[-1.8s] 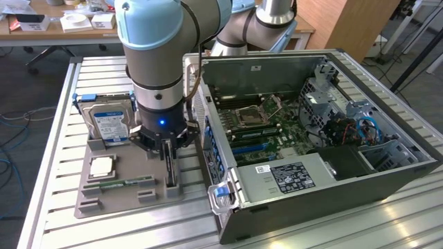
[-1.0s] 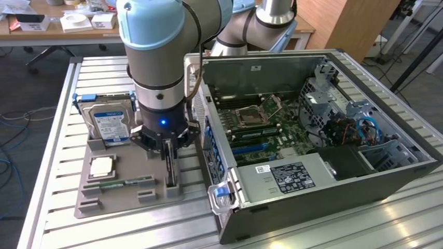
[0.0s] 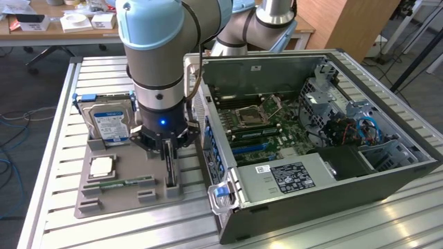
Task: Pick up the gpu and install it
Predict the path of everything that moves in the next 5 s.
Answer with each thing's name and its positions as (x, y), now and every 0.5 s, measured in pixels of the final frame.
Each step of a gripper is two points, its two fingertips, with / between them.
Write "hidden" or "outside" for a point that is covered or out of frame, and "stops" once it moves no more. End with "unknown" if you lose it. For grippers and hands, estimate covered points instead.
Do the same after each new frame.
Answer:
black graphics card: (170, 160) (170, 160) (170, 160) (170, 160) (170, 160) (170, 160) (170, 158) (169, 155) (168, 150) (167, 144) (167, 136)
gripper: (174, 156)/(163, 158) (174, 156)/(163, 158) (173, 157)/(164, 158) (172, 157)/(165, 157) (172, 157)/(165, 157) (172, 157)/(165, 157) (172, 156)/(165, 157) (172, 153)/(164, 154) (172, 147)/(164, 148) (171, 141)/(163, 141) (171, 133)/(162, 134)

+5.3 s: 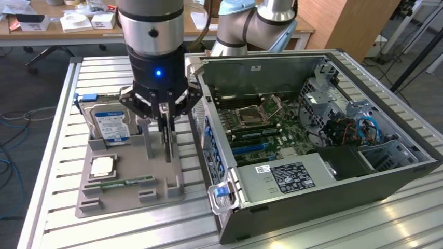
black graphics card: (167, 131) (166, 123) (166, 115) (165, 107) (165, 100) (165, 96) (165, 93) (166, 93) (168, 93) (175, 93) (183, 92)
gripper: (171, 129)/(162, 130) (170, 121)/(161, 122) (170, 112)/(160, 113) (169, 103)/(160, 104) (169, 95)/(159, 96) (169, 91)/(158, 92) (168, 89)/(158, 89) (168, 89)/(158, 89) (171, 88)/(161, 89) (178, 88)/(168, 88) (185, 87)/(175, 88)

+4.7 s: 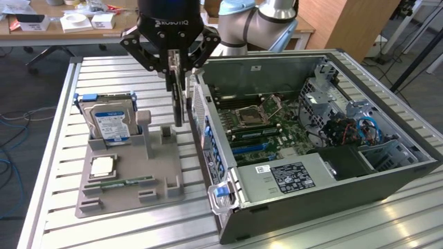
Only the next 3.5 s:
black graphics card: (178, 93) (186, 92) (195, 92) (204, 92) (213, 92) (221, 91) (229, 91) (234, 91)
gripper: (181, 88)/(171, 88) (188, 87)/(178, 88) (196, 86)/(186, 87) (205, 85)/(196, 86) (214, 85)/(204, 85) (221, 84)/(212, 85) (229, 83)/(221, 84) (238, 83)/(229, 83)

